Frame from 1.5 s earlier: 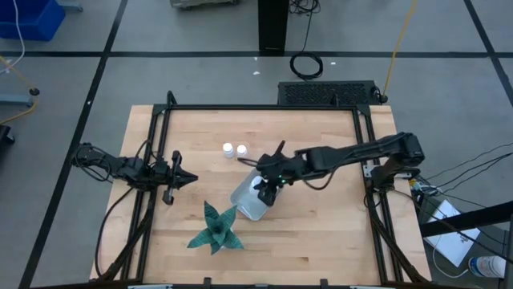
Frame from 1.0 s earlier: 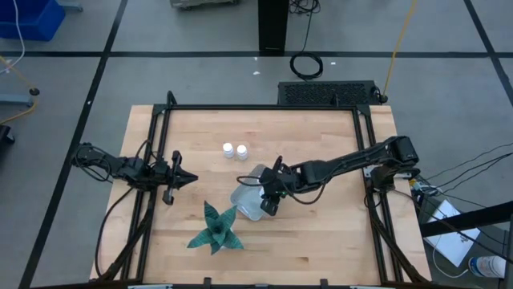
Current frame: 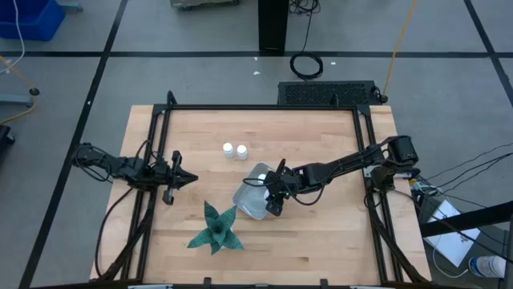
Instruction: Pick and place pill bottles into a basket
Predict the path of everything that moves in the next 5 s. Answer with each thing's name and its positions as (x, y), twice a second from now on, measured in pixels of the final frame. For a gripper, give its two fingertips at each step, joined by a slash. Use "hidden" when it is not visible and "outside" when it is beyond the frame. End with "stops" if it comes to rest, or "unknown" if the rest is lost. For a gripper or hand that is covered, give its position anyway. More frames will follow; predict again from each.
robot's left gripper: (198, 177)/(198, 179) (198, 177)/(198, 179) (198, 177)/(198, 178) (198, 177)/(198, 178) (198, 177)/(198, 178) (198, 177)/(198, 178) (198, 177)/(198, 178) (198, 177)/(198, 178) (189, 166)/(188, 167) (158, 145)/(157, 145) (168, 129)/(168, 129)
robot's right gripper: (265, 198)/(269, 190) (262, 199)/(266, 190) (265, 185)/(266, 183) (289, 170)/(289, 170) (314, 168)/(314, 168) (325, 169)/(325, 169) (326, 171)/(326, 171) (322, 172)/(322, 172) (322, 172)/(322, 172) (323, 170)/(323, 170) (325, 166)/(325, 166)

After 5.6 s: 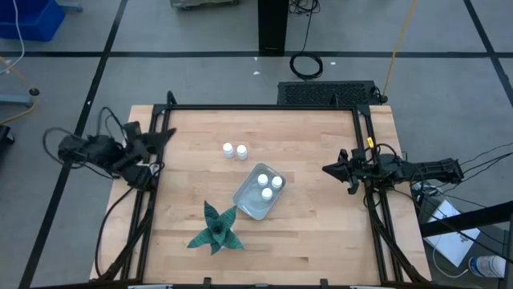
white pill bottle: (228, 150) (228, 150) (228, 150) (228, 150) (228, 150) (228, 150) (228, 150) hidden hidden hidden (235, 159)
robot's left gripper: (178, 128)/(178, 128) (219, 157)/(219, 157) (218, 127)/(218, 128) (220, 132)/(225, 137) (222, 136)/(230, 146) (221, 139)/(229, 149) (223, 143)/(230, 153) (224, 145)/(230, 152) (222, 146)/(226, 153) (217, 146)/(221, 153) (231, 152)/(235, 160)

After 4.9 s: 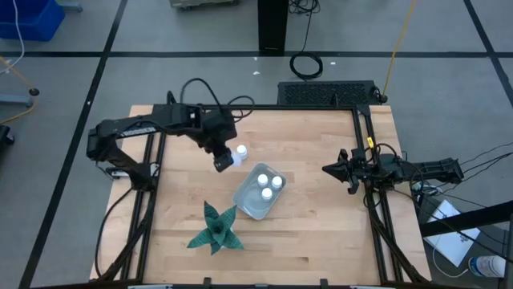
white pill bottle: (235, 159) hidden hidden hidden hidden hidden hidden hidden (260, 204) stops
robot's left gripper: (228, 150)/(231, 158) (244, 169)/(247, 177) (254, 187)/(258, 195) (255, 195)/(259, 204) (255, 196)/(259, 205) (259, 196)/(262, 205) (258, 197)/(262, 206) (251, 198)/(256, 211) (247, 188)/(250, 197) (245, 156)/(245, 158) (239, 131)/(247, 142)

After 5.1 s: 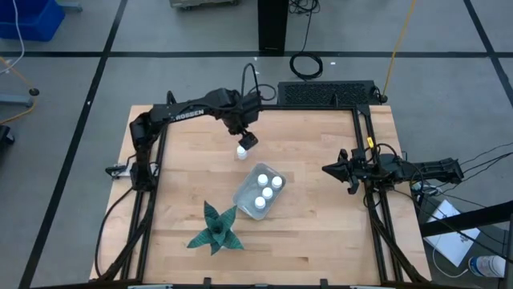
white pill bottle: (242, 153) (242, 153) (242, 153) (242, 153) (242, 153) hidden hidden (252, 186) hidden hidden hidden
robot's left gripper: (238, 131)/(247, 142) (234, 139)/(242, 150) (236, 143)/(245, 153) (238, 145)/(244, 152) (239, 146)/(243, 152) (233, 146)/(237, 152) (229, 157)/(232, 163) (246, 176)/(250, 183) (246, 182)/(249, 190) (248, 184)/(251, 192) (251, 185)/(253, 192)

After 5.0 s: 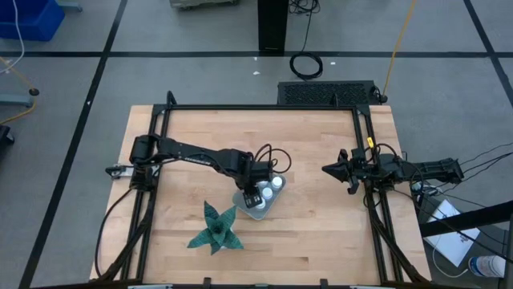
robot's left gripper: (251, 185)/(253, 192) (250, 185)/(254, 196) (249, 183)/(251, 191) (250, 179)/(250, 179) (215, 166)/(215, 166) (202, 176)/(201, 179) (193, 174)/(192, 178) (200, 178)/(199, 183) (200, 173)/(200, 177) stops

